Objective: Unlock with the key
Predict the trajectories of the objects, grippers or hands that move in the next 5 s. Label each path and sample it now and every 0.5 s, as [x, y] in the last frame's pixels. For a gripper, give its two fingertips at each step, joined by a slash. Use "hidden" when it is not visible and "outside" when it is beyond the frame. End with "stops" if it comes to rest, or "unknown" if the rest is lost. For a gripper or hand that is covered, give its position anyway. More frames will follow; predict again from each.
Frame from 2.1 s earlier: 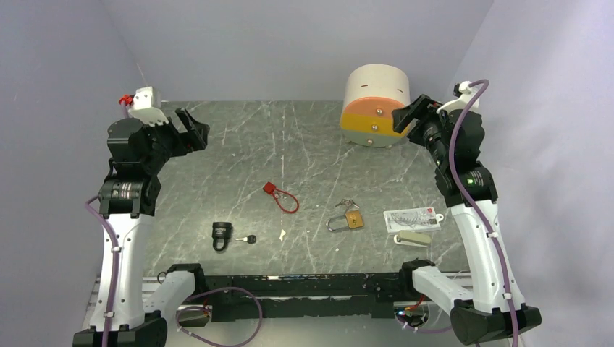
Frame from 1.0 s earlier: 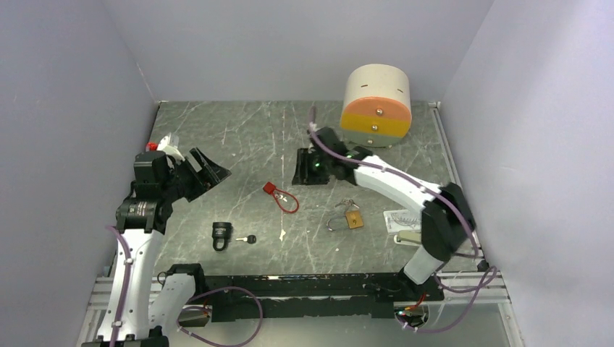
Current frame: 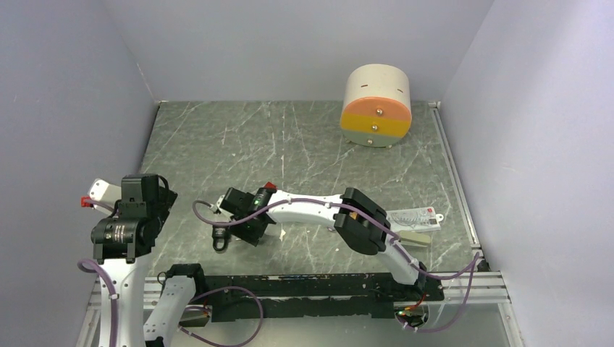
black-headed key: hidden hidden hidden hidden [259, 209] [259, 207] [262, 196] [265, 184] [264, 179] [271, 178] [286, 186]
robot's left gripper: [148, 228]/[164, 198] [146, 227]/[162, 197] [152, 209]/[169, 180] [208, 213]/[224, 191] [247, 209]/[257, 196] [256, 207]/[259, 203] [260, 197]/[260, 197] [262, 172]/[262, 172] [262, 167]/[262, 167] [244, 176]/[255, 160] [218, 250]/[232, 225]
robot's right gripper: [253, 243]/[259, 231] [250, 244]/[254, 234] [255, 237]/[257, 230] [271, 222]/[275, 216] [262, 217]/[267, 213] [260, 215]/[264, 211] [267, 202]/[281, 196] [269, 181]/[272, 180] [265, 178]/[266, 178] [272, 178]/[272, 178] [291, 191]/[291, 191]

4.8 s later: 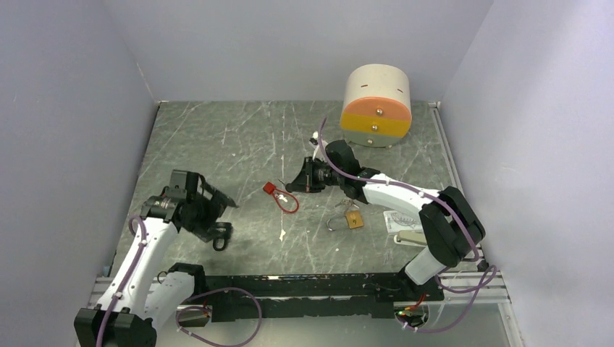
black padlock: [222, 235] [222, 235] [219, 234] [229, 220] [239, 206] [240, 204] [241, 204] [243, 201] [248, 204] stops
black-headed key: [286, 185] [288, 189] [290, 193] [292, 194] [295, 196] [303, 208] [304, 211] [297, 213] [280, 219] [274, 220] [278, 215]
robot's left gripper: [221, 232]/[236, 207] [215, 247]/[229, 222] [215, 236]/[232, 216] [233, 204]/[247, 194] [230, 191]/[251, 180] [227, 209]/[249, 197] [237, 211]/[248, 205] [239, 210]/[252, 203] [246, 212]/[260, 204] stops
robot's right gripper: [289, 189]/[289, 189] [291, 191]/[292, 191] [293, 195]/[293, 195] [295, 198]/[296, 198] [298, 198]/[298, 198] [307, 210]/[307, 210] [306, 210]/[307, 210] [300, 214]/[300, 214] [283, 223]/[284, 222] stops

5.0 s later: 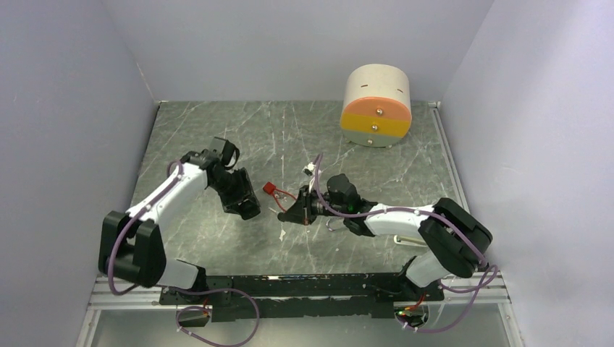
black padlock: [247, 206] [265, 209] [280, 216] [279, 218] [278, 219] [277, 216] [277, 214] [276, 214] [277, 213] [279, 206] [286, 182]
black-headed key: [278, 215] [288, 196] [287, 195] [285, 197] [291, 195] [308, 194] [325, 192] [337, 194] [340, 197] [339, 192] [329, 179]
robot's left gripper: [245, 212]/[258, 205] [260, 208]/[272, 211] [280, 209]/[290, 217] [271, 203]/[291, 216] [265, 204]/[288, 211] [254, 211]/[274, 198] [271, 216]/[284, 199] [280, 220]/[285, 214] [277, 221]/[284, 214] [276, 211]/[282, 208] [285, 181]/[289, 184]
robot's right gripper: [282, 217]/[282, 217] [291, 198]/[291, 198] [286, 196]/[286, 196] [286, 205]/[286, 205] [294, 192]/[294, 192] [315, 191]/[315, 191] [328, 196]/[328, 196] [339, 195]/[340, 196] [341, 197]/[342, 197] [341, 193]/[342, 193] [329, 181]/[329, 180]

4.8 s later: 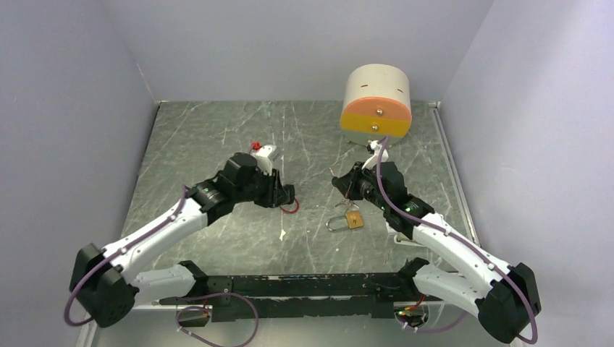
black padlock: [284, 195] [291, 155] [281, 175] stops
black-headed key: [334, 178] [319, 179] [313, 193] [310, 195] [307, 190] [305, 187] [307, 183] [310, 185] [306, 189] stops
robot's left gripper: [282, 195]/[287, 197] [293, 156]/[294, 160] [283, 180]/[280, 185] [281, 182]/[278, 186] [280, 184]/[276, 188] [280, 182]/[277, 187] stops
robot's right gripper: [335, 182]/[336, 182] [322, 181]/[322, 181] [318, 194]/[318, 194] [318, 198]/[318, 198] [311, 188]/[311, 187] [311, 189]/[311, 188] [313, 186]/[313, 185] [316, 188]/[316, 188] [313, 192]/[313, 191] stops

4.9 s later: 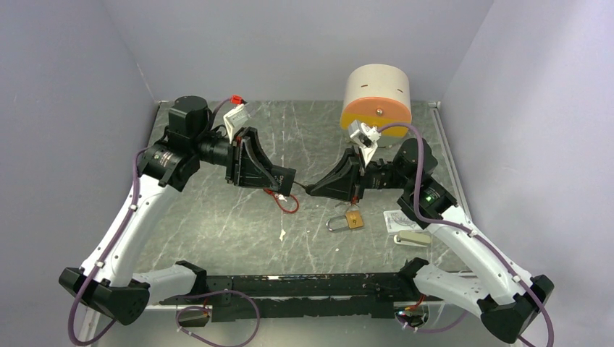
black padlock: [279, 179] [278, 183] [277, 184] [277, 183] [275, 180] [277, 167] [283, 150] [288, 132] [285, 127] [282, 125] [278, 120]
black-headed key: [304, 187] [303, 193] [302, 196] [303, 195] [296, 194] [295, 185] [301, 185] [307, 185] [307, 165] [301, 150] [296, 142]
robot's left gripper: [281, 180]/[279, 185] [281, 181]/[279, 185] [279, 188]/[277, 192] [279, 184]/[278, 188] [280, 180]/[280, 183] [284, 167]/[286, 169] [287, 151]/[289, 151] [296, 128]/[296, 124] [290, 123]/[288, 118] [290, 124]/[288, 119] [287, 118]/[286, 114]
robot's right gripper: [310, 190]/[310, 189] [308, 194]/[308, 194] [307, 200]/[307, 200] [306, 195]/[306, 194] [298, 193]/[298, 192] [296, 183]/[296, 183] [305, 193]/[305, 193] [308, 185]/[308, 185] [310, 168]/[310, 168] [303, 148]/[303, 147] [300, 142]/[300, 142]

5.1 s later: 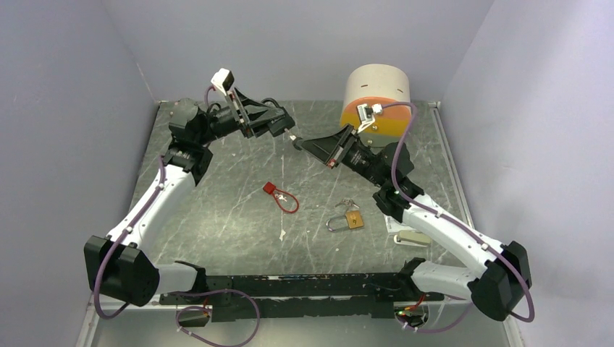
black padlock: [277, 118] [271, 116] [270, 119] [273, 133] [276, 146] [280, 160] [280, 163] [280, 164] [284, 165] [297, 169] [310, 173]
black-headed key: [295, 140] [286, 133] [281, 131] [282, 148] [284, 165] [285, 181] [285, 184] [285, 185] [289, 186] [299, 189] [310, 191]
robot's left gripper: [285, 117]/[284, 112] [277, 115]/[277, 111] [275, 117]/[275, 113] [277, 119]/[278, 119] [282, 130]/[284, 132] [288, 159]/[287, 163] [286, 167]/[286, 171] [287, 166]/[287, 169] [287, 166]/[287, 169] [267, 162]/[278, 172] [259, 170]/[276, 173]
robot's right gripper: [298, 141]/[298, 141] [288, 133]/[288, 134] [283, 129]/[283, 129] [286, 136]/[286, 136] [314, 131]/[310, 145] [300, 126]/[306, 121] [279, 144]/[283, 137] [277, 149]/[280, 141] [276, 142]/[276, 142] [294, 138]/[295, 138] [307, 146]/[308, 146]

